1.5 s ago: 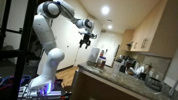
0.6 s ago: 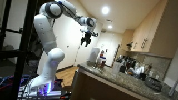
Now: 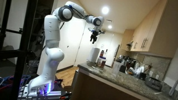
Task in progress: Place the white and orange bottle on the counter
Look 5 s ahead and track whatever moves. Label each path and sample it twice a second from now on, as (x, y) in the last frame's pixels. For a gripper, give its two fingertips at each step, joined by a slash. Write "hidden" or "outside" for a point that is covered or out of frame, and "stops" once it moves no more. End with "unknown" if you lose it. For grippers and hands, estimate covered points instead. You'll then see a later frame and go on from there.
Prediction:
gripper: (93, 44)/(91, 42) (95, 44)/(93, 42) (98, 47)/(97, 45) (100, 46)/(99, 44) (100, 46)/(101, 44) (101, 46)/(102, 45) (103, 51)/(104, 49) (103, 51)/(104, 49) (103, 53)/(104, 51) (103, 54)/(103, 53) (104, 54)/(104, 53)

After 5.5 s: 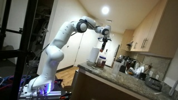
white and orange bottle: (102, 49) (95, 52) (91, 56) (91, 57) (91, 57) (92, 58) (92, 59) (91, 56) (91, 53) (90, 50) (89, 57)
gripper: (103, 50)/(104, 49) (96, 53)/(96, 52) (91, 57)/(92, 56) (93, 59)/(92, 58) (93, 59)/(93, 58) (92, 59)/(92, 58) (92, 60)/(91, 59) (95, 59)/(93, 58) (93, 59)/(92, 57) (91, 51)/(90, 49) (91, 58)/(89, 56)

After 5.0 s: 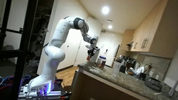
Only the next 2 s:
white and orange bottle: (89, 57) (91, 60) (91, 60) stops
gripper: (91, 58)/(89, 56) (92, 61)/(90, 60) (93, 61)/(91, 60) (93, 61)/(91, 60) (95, 61)/(91, 59)

